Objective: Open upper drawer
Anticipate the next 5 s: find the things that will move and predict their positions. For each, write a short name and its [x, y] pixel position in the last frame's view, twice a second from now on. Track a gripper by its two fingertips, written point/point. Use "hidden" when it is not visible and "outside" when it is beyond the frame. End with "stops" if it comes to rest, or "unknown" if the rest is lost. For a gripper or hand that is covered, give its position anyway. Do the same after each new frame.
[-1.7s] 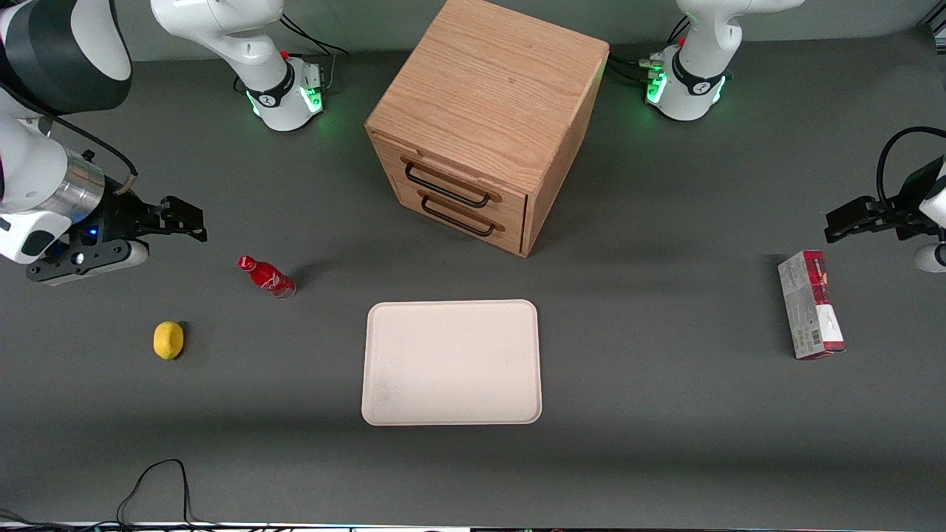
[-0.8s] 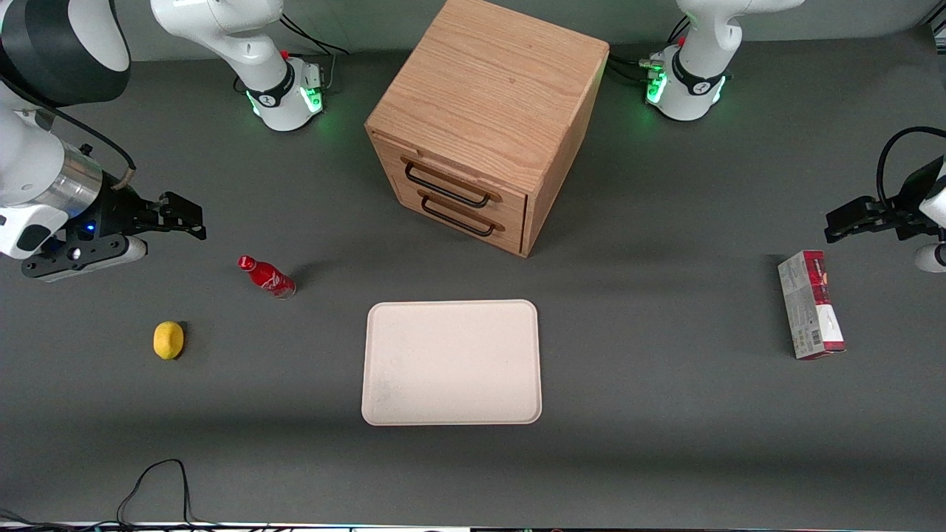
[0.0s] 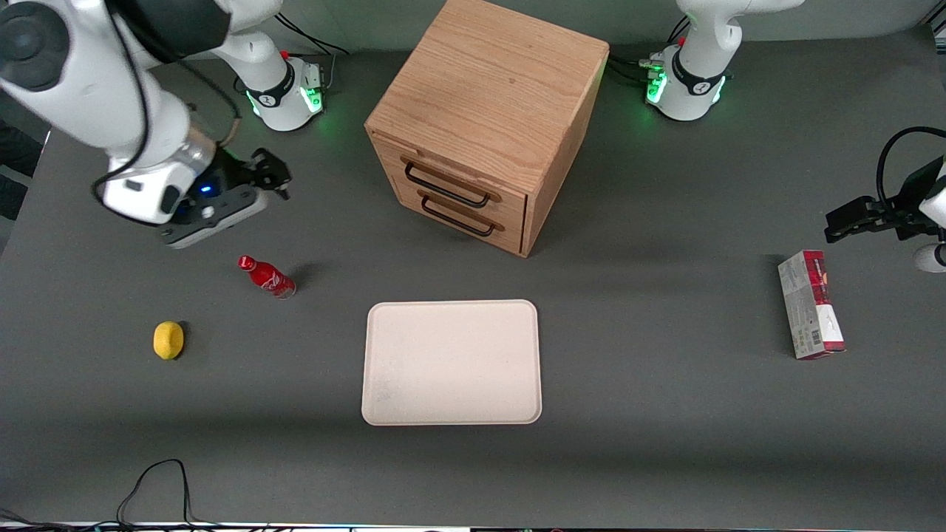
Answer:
wooden upper drawer with black handle: [480, 132] [480, 132] [480, 132] [480, 132] [480, 132] [480, 132] [480, 132] [480, 132] [475, 141] [468, 154] [463, 163]
gripper: [233, 221]/[284, 196] [325, 220]/[370, 187] [391, 218]/[428, 183] [406, 218]/[435, 177] [410, 222]/[433, 180] [412, 221]/[434, 179] [422, 227]/[443, 187] [424, 232]/[445, 192] [419, 243]/[441, 204] [405, 256]/[430, 218] [402, 266]/[427, 228]

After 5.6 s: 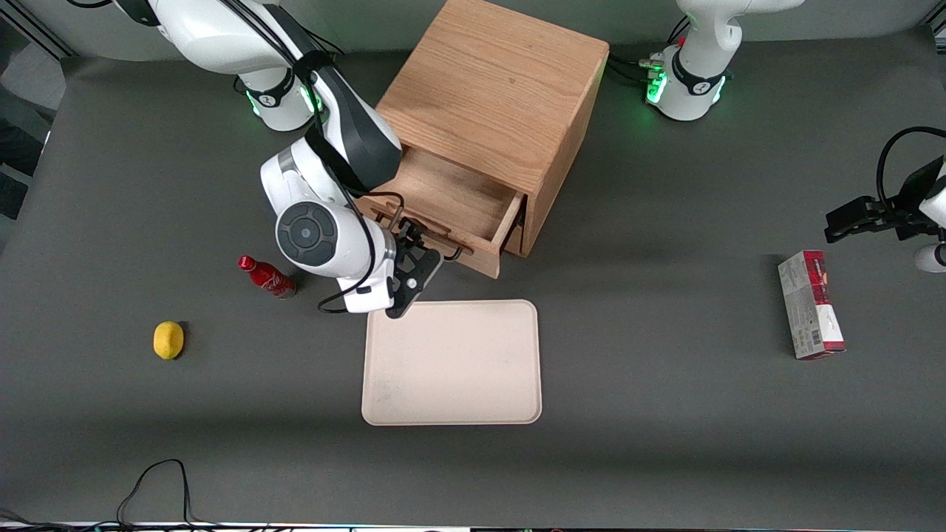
wooden upper drawer with black handle: [457, 176] [452, 183] [449, 189] [445, 196] [439, 207] [434, 217] [429, 225] [427, 232] [424, 236] stops
gripper: [391, 280]/[419, 242] [385, 286]/[413, 248] [376, 296]/[406, 258] [372, 303]/[402, 266] [366, 312]/[396, 275] [357, 322]/[388, 285] [345, 330]/[378, 294] [341, 337]/[374, 301] [338, 344]/[371, 309] [325, 355]/[360, 319] [298, 354]/[336, 318]

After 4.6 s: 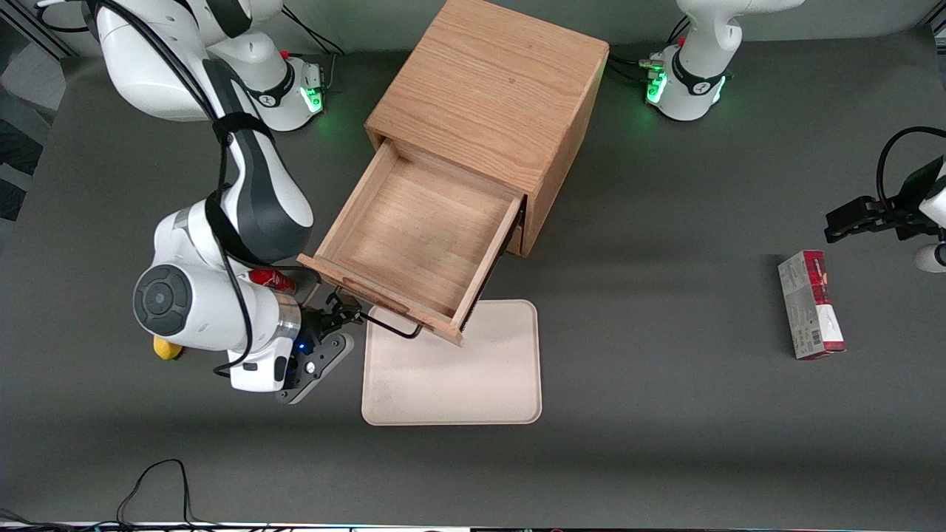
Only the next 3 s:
gripper: [322, 357]/[358, 322] [280, 349]/[321, 314] [196, 296]/[246, 263] [155, 228]/[208, 206] [145, 234]/[198, 218] [120, 233]/[173, 221] [125, 232]/[181, 218]

